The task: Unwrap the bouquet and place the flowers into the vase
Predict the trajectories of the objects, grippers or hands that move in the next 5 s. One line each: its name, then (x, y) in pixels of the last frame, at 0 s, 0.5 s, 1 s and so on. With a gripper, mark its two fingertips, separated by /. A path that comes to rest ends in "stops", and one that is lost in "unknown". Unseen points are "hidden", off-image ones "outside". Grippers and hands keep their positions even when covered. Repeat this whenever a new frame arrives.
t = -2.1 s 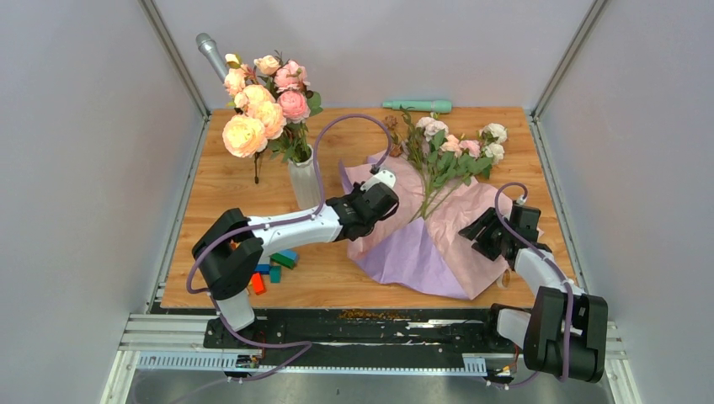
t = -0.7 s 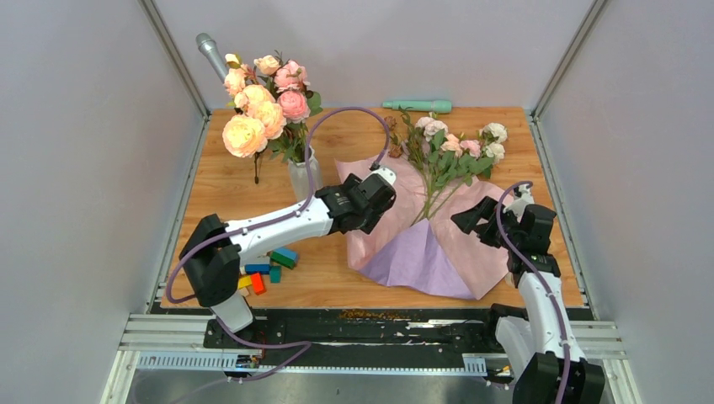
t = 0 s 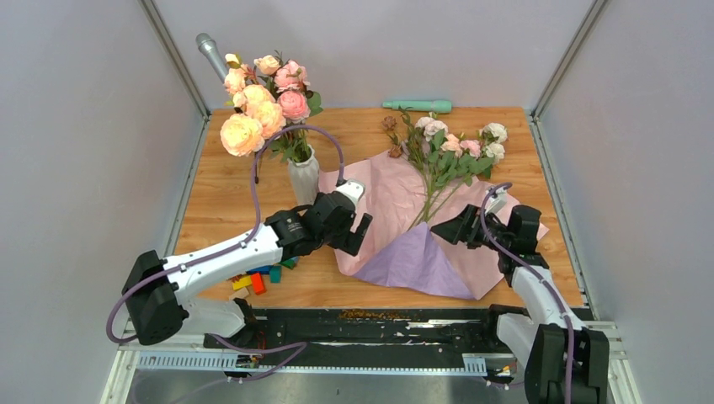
pink and purple wrapping paper: (425, 227) (425, 227) (425, 227) (424, 229) (423, 231) (421, 234) (419, 239) stops
robot's left gripper: (330, 225)/(359, 240) (321, 239)/(348, 246) (334, 243)/(342, 245) (337, 244)/(337, 244) (334, 239)/(334, 239) (332, 239)/(332, 239) (332, 240)/(332, 240) (329, 239)/(333, 240) (320, 231)/(347, 245) (328, 221)/(352, 244) (339, 217)/(361, 242)
robot's right gripper: (432, 227)/(446, 229) (417, 236)/(425, 233) (417, 242)/(417, 242) (401, 272)/(401, 272) (396, 325)/(396, 324) (385, 315)/(396, 299) (389, 317)/(399, 310) (388, 332)/(401, 322) (393, 280)/(414, 271) (434, 226)/(448, 231) (444, 207)/(456, 215)

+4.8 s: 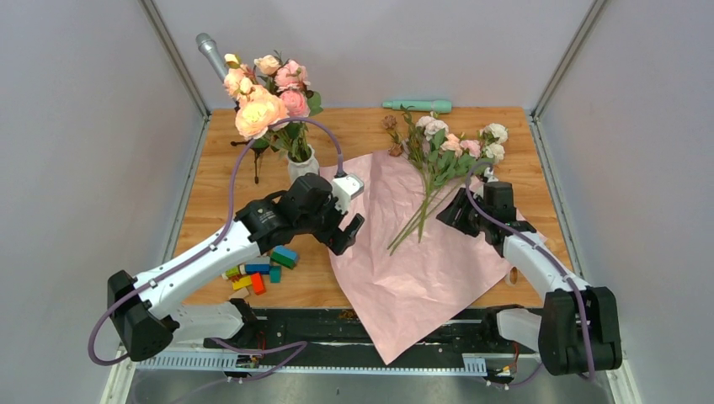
white rose stem: (475, 165) (475, 165) (475, 165) (475, 165) (477, 165) (484, 162) (504, 156) (515, 134) (491, 113) (460, 128) (424, 136)
robot's left gripper: (331, 218)/(354, 241) (346, 219)/(367, 244) (345, 217)/(366, 243) (343, 216)/(365, 241) (343, 216)/(365, 242) (343, 216)/(364, 241) (342, 216)/(364, 241) (346, 216)/(367, 242) (378, 205)/(401, 230) (417, 189)/(434, 212) (433, 199)/(440, 209)
robot's right gripper: (439, 216)/(451, 222) (445, 201)/(456, 209) (444, 195)/(452, 202) (443, 192)/(449, 198) (445, 195)/(448, 198) (452, 193)/(453, 194) (468, 196)/(469, 197) (487, 192)/(488, 192) (456, 188)/(458, 187) (436, 210)/(437, 208) (418, 224)/(418, 222)

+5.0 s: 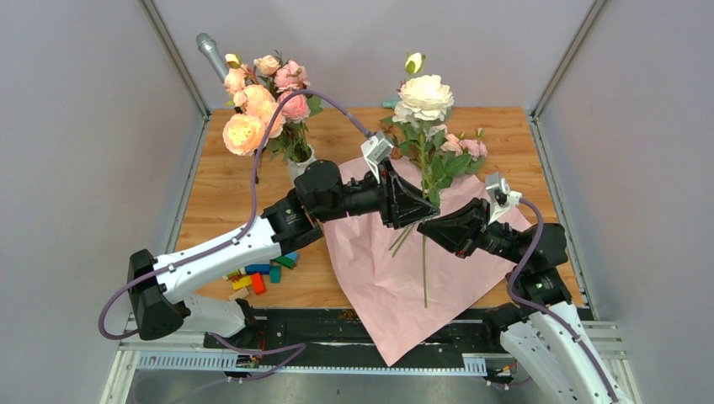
white rose stem: (424, 136) (427, 138) (431, 140) (398, 91) (355, 33) (327, 19) (316, 34) (314, 36) (306, 22) (309, 33) (316, 54)
robot's left gripper: (434, 200)/(440, 209) (433, 207)/(434, 208) (429, 208)/(429, 208) (387, 169)/(387, 169) (337, 80)/(337, 80) (313, 72)/(313, 72) (310, 79)/(310, 79) (311, 78)/(311, 78) (308, 68)/(308, 68) (307, 79)/(307, 79) (312, 106)/(312, 106)
robot's right gripper: (418, 224)/(418, 222) (417, 221)/(417, 220) (415, 221)/(417, 216) (413, 214)/(429, 193) (416, 178)/(442, 170) (418, 176)/(445, 169) (422, 175)/(451, 167) (422, 177)/(450, 170) (421, 179)/(449, 172) stops

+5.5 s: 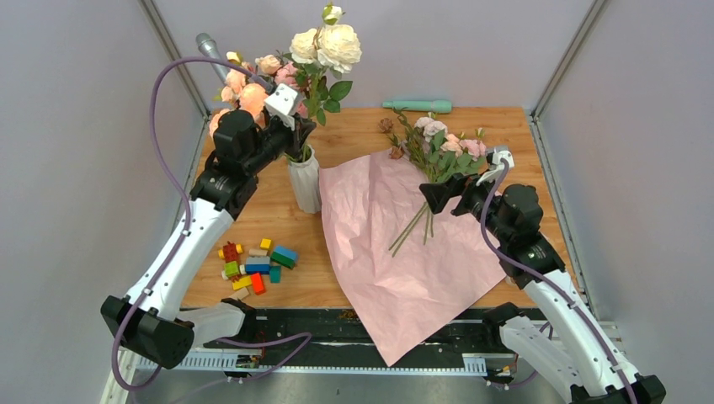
white rose stem: (322, 73) (321, 82) (322, 91) (321, 97) (327, 116) (327, 128) stops
robot's left gripper: (313, 122)/(313, 122) (311, 131)/(311, 131) (311, 139)/(311, 139) (309, 144)/(311, 145) (304, 152)/(318, 159) (294, 156)/(323, 170) (293, 162)/(321, 179) (292, 189)/(317, 208) (292, 196)/(318, 214) stops
robot's right gripper: (422, 185)/(450, 179) (422, 187)/(449, 182) (421, 190)/(449, 185) (422, 192)/(449, 186) (421, 193)/(449, 187) (421, 194)/(449, 189) (424, 196)/(452, 191) (427, 197)/(454, 196) (423, 223)/(442, 226) (427, 219)/(437, 222) (430, 208)/(434, 209)

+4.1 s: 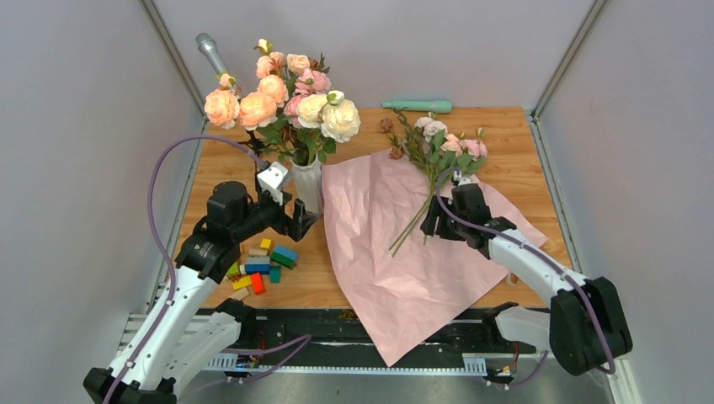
brown rose stem: (411, 152) (411, 152) (411, 152) (410, 152) (406, 149) (405, 132) (398, 117) (392, 102) (369, 102) (345, 112) (338, 113)
robot's left gripper: (292, 197)/(318, 215) (292, 197)/(317, 215) (292, 197)/(318, 215) (292, 197)/(317, 215) (292, 197)/(318, 215) (295, 199)/(320, 215) (324, 201)/(346, 216) (364, 182)/(383, 201) (389, 155)/(405, 178) (384, 149)/(395, 162) (381, 147)/(384, 150)
robot's right gripper: (423, 226)/(441, 230) (426, 216)/(436, 218) (431, 208)/(434, 209) (429, 208)/(432, 208) (430, 204)/(432, 204) (432, 190)/(433, 191) (432, 187)/(433, 187) (434, 188)/(434, 188) (423, 199)/(424, 198) (407, 209)/(407, 208) (402, 213)/(402, 211)

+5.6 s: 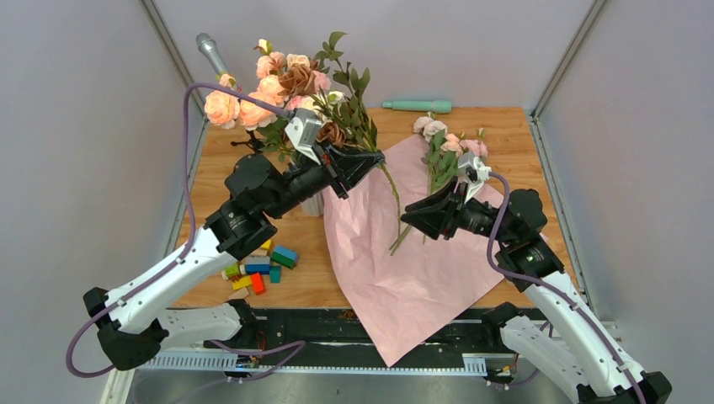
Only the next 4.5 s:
brown rose stem: (343, 113) (329, 107) (294, 111) (268, 116) (225, 114) (215, 112) (227, 120) (242, 124) (263, 124) (277, 121)
robot's left gripper: (383, 154)/(383, 154) (360, 146)/(360, 146) (319, 145)/(319, 145) (291, 146)/(291, 146) (260, 128)/(260, 128) (254, 113)/(254, 113) (260, 116)/(260, 116) (272, 130)/(272, 130) (284, 136)/(284, 136) (295, 145)/(295, 145)
robot's right gripper: (402, 214)/(405, 207) (407, 207)/(425, 191) (427, 196)/(457, 192) (433, 193)/(464, 191) (438, 193)/(469, 192) (440, 193)/(471, 193) (440, 194)/(470, 194) (435, 196)/(466, 195) stops

